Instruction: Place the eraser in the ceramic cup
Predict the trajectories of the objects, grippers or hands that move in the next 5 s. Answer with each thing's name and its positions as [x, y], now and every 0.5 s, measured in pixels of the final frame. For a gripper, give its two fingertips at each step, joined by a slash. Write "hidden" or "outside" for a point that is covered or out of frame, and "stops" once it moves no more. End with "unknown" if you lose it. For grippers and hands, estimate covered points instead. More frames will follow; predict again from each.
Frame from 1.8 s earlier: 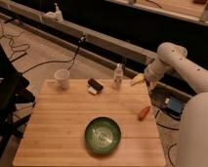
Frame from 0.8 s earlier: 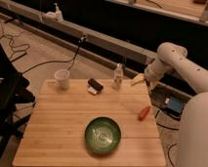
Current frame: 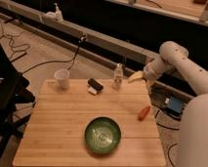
robot's right gripper: [130, 84]/[147, 88] [124, 75]/[139, 80] [114, 68]/[130, 71] [109, 69]/[126, 70] [106, 68]/[122, 67] [95, 70]/[111, 67] [85, 75]/[100, 73] [83, 77]/[98, 75] [83, 77]/[97, 76] [83, 81]/[97, 80] [86, 83]/[101, 79]

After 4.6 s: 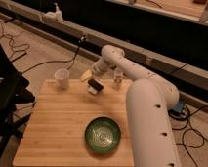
black eraser: [96, 84] [96, 84] [96, 84] [94, 85] [90, 87] [89, 83] [89, 72] [84, 63] [78, 56] [72, 50] [64, 51]
white rectangular sponge: [95, 89] [95, 89] [95, 89] [93, 89] [89, 90] stops
robot's right gripper: [83, 82]/[98, 80] [87, 84]/[101, 79] [86, 87]/[102, 82] [85, 89]/[98, 86] [88, 90]/[93, 89] [91, 86]/[92, 86] [92, 75]/[93, 75] [87, 61]/[88, 61] [76, 54]/[77, 54] [76, 54]/[77, 54] [68, 53]/[69, 53]

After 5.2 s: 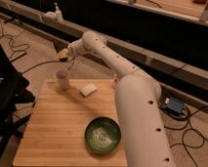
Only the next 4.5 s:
black eraser: [61, 51] [54, 57] [51, 58] [55, 63] [58, 67] [59, 70] [59, 71] [61, 73] [64, 77] [61, 81]
robot's right gripper: [64, 55]/[65, 55] [57, 60]/[58, 60] [54, 61]/[55, 61] [58, 66]/[59, 66] [62, 70]/[63, 69] [59, 73]/[63, 72] [55, 76]/[68, 72] [54, 75]/[70, 70] [54, 75]/[70, 70] [54, 67]/[70, 61]

